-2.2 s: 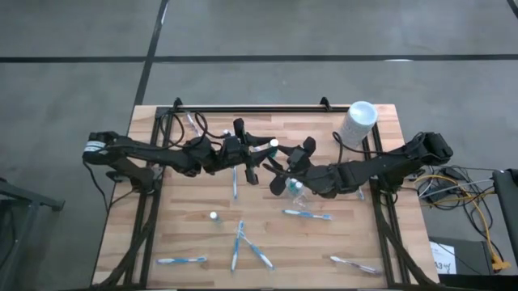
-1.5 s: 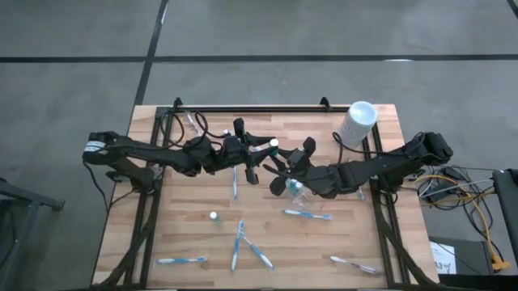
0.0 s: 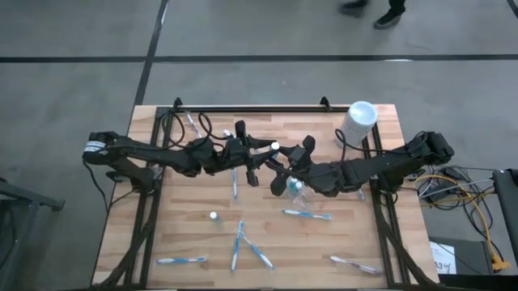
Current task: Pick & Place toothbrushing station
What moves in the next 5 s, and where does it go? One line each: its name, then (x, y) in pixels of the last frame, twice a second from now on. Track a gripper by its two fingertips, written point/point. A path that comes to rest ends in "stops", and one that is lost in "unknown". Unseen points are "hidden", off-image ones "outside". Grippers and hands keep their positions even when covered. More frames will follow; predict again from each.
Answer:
small mouthwash bottle with white cap: (274, 151) (274, 151) (275, 151) (279, 158) (285, 169) (287, 175) (288, 180) (288, 182) (290, 180) stops
robot's left gripper: (273, 139)/(275, 145) (273, 139)/(275, 145) (273, 139)/(275, 146) (274, 148)/(275, 155) (283, 160)/(284, 166) (287, 167)/(289, 173) (287, 172)/(288, 177) (286, 174)/(287, 179) (289, 171)/(290, 177) stops
robot's right gripper: (267, 154)/(273, 147) (267, 154)/(273, 147) (271, 156)/(276, 149) (294, 149)/(299, 143) (296, 148)/(301, 142) (297, 148)/(301, 143) (298, 148)/(302, 143) (298, 148)/(302, 143) (300, 149)/(304, 145) (319, 161)/(323, 159) (323, 180)/(327, 182)

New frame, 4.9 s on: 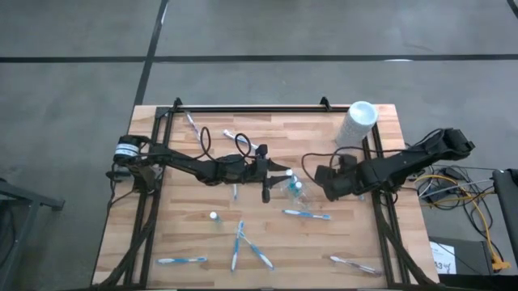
small mouthwash bottle with white cap: (289, 176) (289, 176) (289, 176) (289, 176) (289, 176) (289, 176) (288, 177) (286, 177) (283, 176) (280, 174) (277, 174)
small mouthwash bottle with white cap: (293, 184) (293, 184) (292, 184) (290, 186) (282, 188) (279, 190) (276, 190) stops
small clear bottle with white cap: (298, 188) (298, 188) (297, 189) (295, 192) (285, 195) (286, 194) (281, 195) stops
clear plastic tray: (295, 192) (295, 192) (294, 192) (291, 193) (284, 196) (281, 196) stops
robot's left gripper: (289, 167)/(290, 173) (289, 167)/(290, 174) (289, 167)/(290, 173) (289, 167)/(290, 173) (289, 167)/(290, 173) (289, 168)/(290, 174) (289, 168)/(290, 174) (285, 170)/(286, 176) (282, 172)/(282, 177) (279, 173)/(280, 179) (277, 163)/(279, 168)
robot's right gripper: (328, 177)/(332, 178) (313, 184)/(316, 186) (306, 186)/(308, 188) (302, 186)/(304, 188) (289, 190)/(291, 193) (287, 187)/(289, 189) (293, 181)/(295, 183) (301, 166)/(302, 167) (303, 150)/(304, 149) (296, 152)/(299, 151) (298, 150)/(300, 149)

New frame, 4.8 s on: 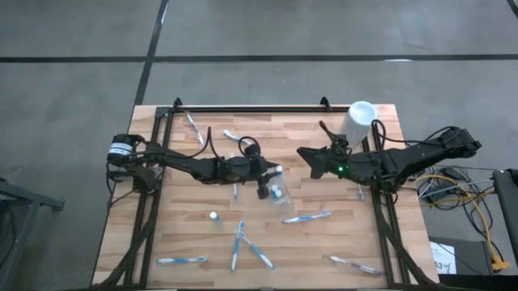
small mouthwash bottle with white cap: (278, 173) (275, 176) (272, 179) (270, 182) (270, 179) (272, 180) (274, 182) (277, 183) (279, 185) (281, 187) (282, 190)
robot's left gripper: (278, 165)/(280, 170) (274, 161)/(277, 166) (269, 169)/(273, 174) (269, 174)/(272, 179) (268, 171)/(271, 176) (271, 174)/(273, 179) (274, 174)/(276, 179) (277, 172)/(279, 177) (278, 179)/(279, 184) stops

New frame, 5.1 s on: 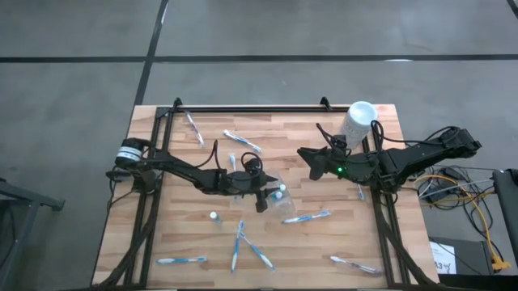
robot's left gripper: (277, 179)/(279, 186) (278, 163)/(281, 171) (258, 155)/(261, 163) (226, 175)/(227, 183) (219, 191)/(221, 198) (210, 206)/(210, 213) (207, 211)/(207, 218) (209, 214)/(209, 221) stops

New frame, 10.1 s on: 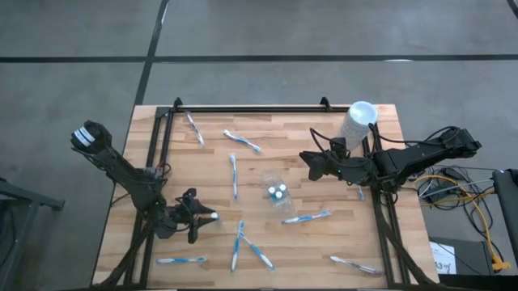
small mouthwash bottle with white cap: (216, 217) (217, 215) (219, 212) (223, 206) (232, 194) (246, 184) (266, 181) (276, 179) stops
robot's left gripper: (215, 213)/(216, 220) (216, 214)/(216, 219) (217, 208)/(217, 214) (221, 201)/(222, 206) (230, 186)/(232, 191) (244, 176)/(245, 181) (267, 171)/(268, 176) (277, 169)/(279, 175) (280, 171)/(282, 176) (275, 168)/(277, 173) (276, 169)/(279, 174)

